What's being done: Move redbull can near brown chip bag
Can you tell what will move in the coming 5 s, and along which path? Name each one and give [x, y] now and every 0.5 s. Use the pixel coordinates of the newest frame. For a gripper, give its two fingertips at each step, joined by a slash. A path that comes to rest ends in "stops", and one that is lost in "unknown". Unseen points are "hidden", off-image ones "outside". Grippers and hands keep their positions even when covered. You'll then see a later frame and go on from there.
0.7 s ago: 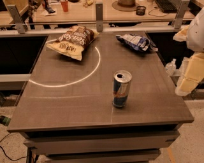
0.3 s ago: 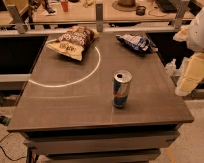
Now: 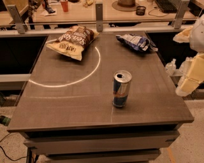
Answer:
robot gripper: [174, 39]/[178, 93] [177, 49]/[186, 101] [173, 55]/[189, 109] [168, 61]/[187, 117] [167, 66]/[183, 121] [163, 68]/[178, 122] [151, 71]/[164, 123] [138, 77]/[148, 128] [124, 76]/[132, 127] [112, 73]/[118, 119] [108, 76]/[111, 105]

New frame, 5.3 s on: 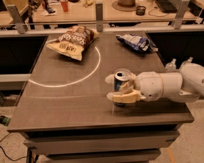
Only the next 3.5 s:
Red Bull can: [121, 88] [119, 81] [114, 67] [108, 57] [103, 50] [97, 49] [92, 48] [89, 47]
robot gripper: [106, 80]/[108, 96] [104, 75]/[106, 87] [100, 62]/[100, 73] [96, 51]/[95, 61] [92, 44]/[90, 52] [88, 43]/[85, 50] [83, 43]/[80, 49] [81, 42]/[78, 48]

